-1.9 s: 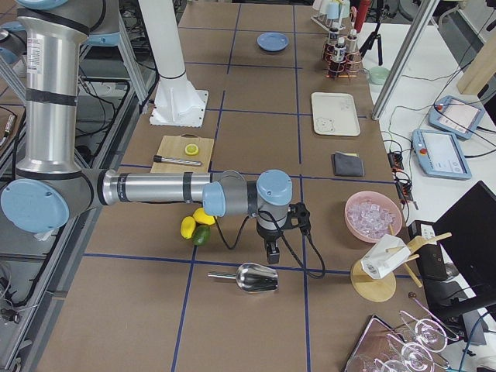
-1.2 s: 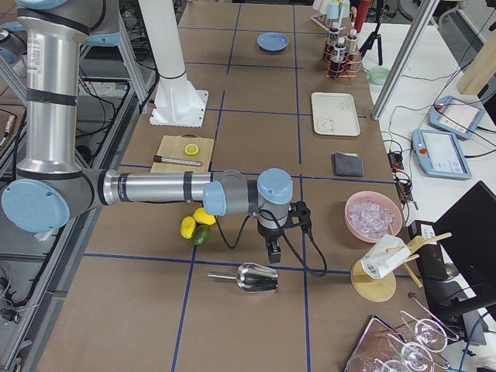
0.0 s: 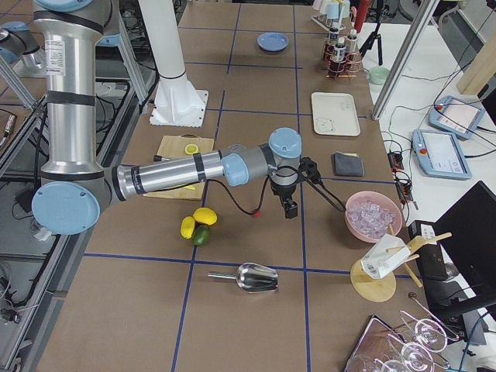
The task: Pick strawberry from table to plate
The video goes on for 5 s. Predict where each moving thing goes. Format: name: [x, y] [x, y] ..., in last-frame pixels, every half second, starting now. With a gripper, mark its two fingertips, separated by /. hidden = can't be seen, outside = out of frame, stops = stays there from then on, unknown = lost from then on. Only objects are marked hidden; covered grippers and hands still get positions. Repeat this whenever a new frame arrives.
blue plate: [273, 41] [273, 41] [273, 41] [272, 41] [272, 42] [271, 43] [275, 66] [273, 84] [269, 98] [266, 109] [266, 109]
robot's left gripper: outside/[285, 2] [287, 15]/[280, 21] [281, 27]/[279, 30] [277, 32]/[275, 35] [275, 35]/[274, 36] [276, 35]/[276, 36] [279, 49]/[279, 49] [273, 86]/[273, 86] [270, 98]/[270, 98] stops

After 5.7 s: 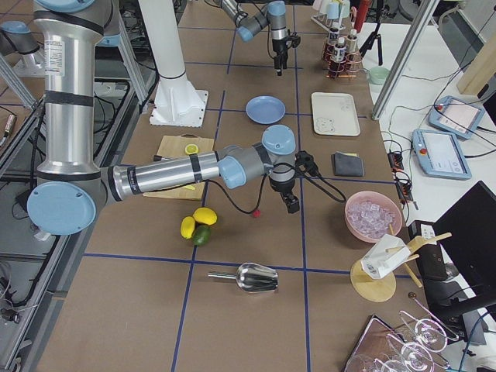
small red strawberry: [256, 212] [256, 212] [256, 212] [256, 212] [256, 212] hidden hidden [257, 209] [261, 172] [266, 133] [265, 120]
robot's left gripper: [285, 69]/[280, 76] [308, 16]/[299, 25] outside outside stops
robot's right gripper: [278, 191]/[291, 210] [279, 174]/[287, 195] [276, 161]/[280, 182] [267, 162]/[269, 182] [260, 184]/[263, 202] [257, 199]/[261, 217] [256, 202]/[260, 218] [258, 205]/[259, 211] [268, 171]/[270, 177] [268, 130]/[269, 136] [264, 109]/[264, 113]

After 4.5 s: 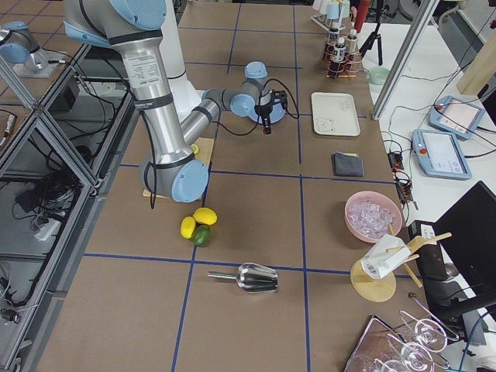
small red strawberry: [267, 131] [265, 119] [264, 111] stops
robot's right gripper: [268, 128]/[269, 133] [264, 109]/[264, 113] [265, 109]/[265, 112] [266, 107]/[266, 111] [266, 108]/[266, 112] [266, 105]/[265, 113] [274, 99]/[273, 110] [298, 115]/[300, 129] [305, 172]/[313, 190] [281, 230]/[287, 255] [260, 236]/[262, 263]

